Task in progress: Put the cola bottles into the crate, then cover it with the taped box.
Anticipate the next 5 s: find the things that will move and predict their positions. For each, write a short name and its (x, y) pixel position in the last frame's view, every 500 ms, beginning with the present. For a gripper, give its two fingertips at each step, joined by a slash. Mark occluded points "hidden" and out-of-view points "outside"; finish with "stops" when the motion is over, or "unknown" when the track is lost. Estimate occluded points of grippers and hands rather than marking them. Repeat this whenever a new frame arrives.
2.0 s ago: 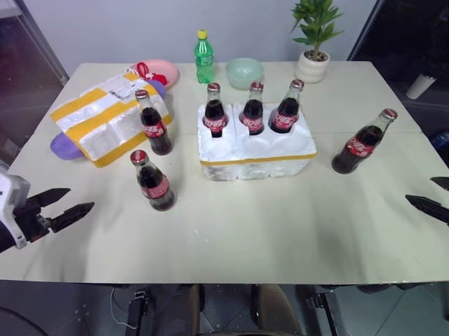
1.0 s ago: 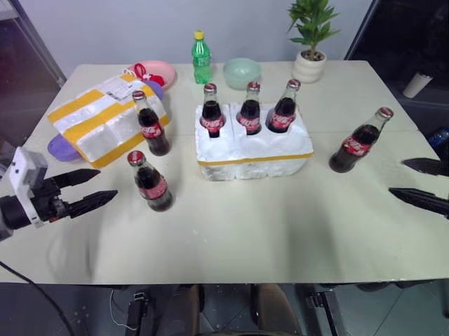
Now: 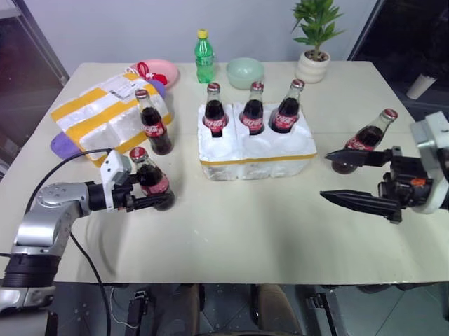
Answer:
glass cola bottle: (153, 181) (187, 116) (260, 120) (258, 134) stops
glass cola bottle: (154, 124) (154, 124) (154, 124) (154, 124) (154, 124) (154, 124) (157, 119) (172, 106) (204, 120) (217, 137) (217, 137)
left gripper: (160, 177)/(170, 196) (202, 124)/(215, 144) (259, 120)/(270, 135) (222, 95)/(240, 123) (145, 123)/(169, 136) (154, 122)/(177, 129) (160, 116)/(182, 124) (182, 105)/(202, 118) (213, 120)/(227, 135) (224, 128)/(236, 149) (187, 103)/(189, 131)
right gripper: (324, 157)/(320, 192) (323, 155)/(315, 190) (326, 152)/(311, 184) (323, 153)/(307, 182) (322, 150)/(309, 180) (324, 143)/(309, 173) (325, 144)/(310, 172) (326, 147)/(310, 176) (328, 149)/(311, 179) (319, 148)/(301, 180) (329, 145)/(310, 175)

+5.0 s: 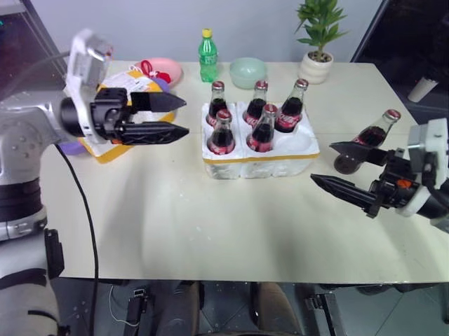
glass cola bottle: (362, 144) (362, 144) (362, 144) (362, 143) (372, 124) (396, 78) (348, 87) (303, 100) (299, 112) (296, 125) (295, 133)
left gripper: (187, 103)/(189, 131) (222, 127)/(229, 160) (232, 131)/(238, 164) (235, 131)/(242, 164) (231, 130)/(240, 163) (226, 126)/(235, 159) (227, 124)/(237, 157) (230, 122)/(240, 155) (179, 129)/(198, 157) (116, 138)/(145, 159) (51, 147)/(86, 169)
right gripper: (329, 145)/(310, 175) (415, 155)/(380, 165) (389, 146)/(356, 152) (372, 137)/(344, 142) (371, 112)/(348, 118) (389, 69)/(366, 74) (340, 80)/(318, 88) (297, 94)/(277, 104) (311, 100)/(292, 115) (331, 105)/(313, 125) (335, 116)/(323, 148)

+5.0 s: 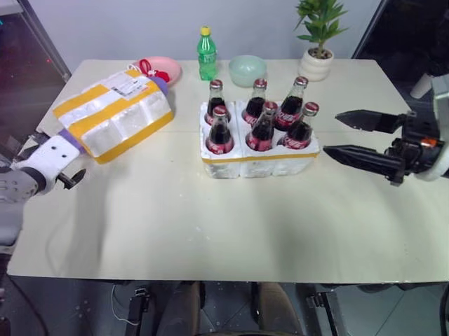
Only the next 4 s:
white foam box with yellow tape: (110, 118) (111, 116) (121, 98) (158, 36) (252, 57) (263, 66) (268, 87) (261, 109) (261, 109)
left gripper: (51, 147)/(86, 169) (73, 134)/(88, 148) (80, 121)/(88, 130) (93, 65)/(99, 76) (170, 70)/(173, 81) (184, 74)/(186, 85) (189, 85)/(191, 101) (168, 108)/(172, 133) (141, 131)/(148, 159)
right gripper: (335, 116)/(323, 148) (345, 118)/(332, 151) (357, 118)/(339, 149) (359, 132)/(340, 161) (348, 134)/(329, 159) (349, 130)/(328, 152) (348, 129)/(326, 150) (353, 134)/(332, 156) (365, 142)/(346, 166)

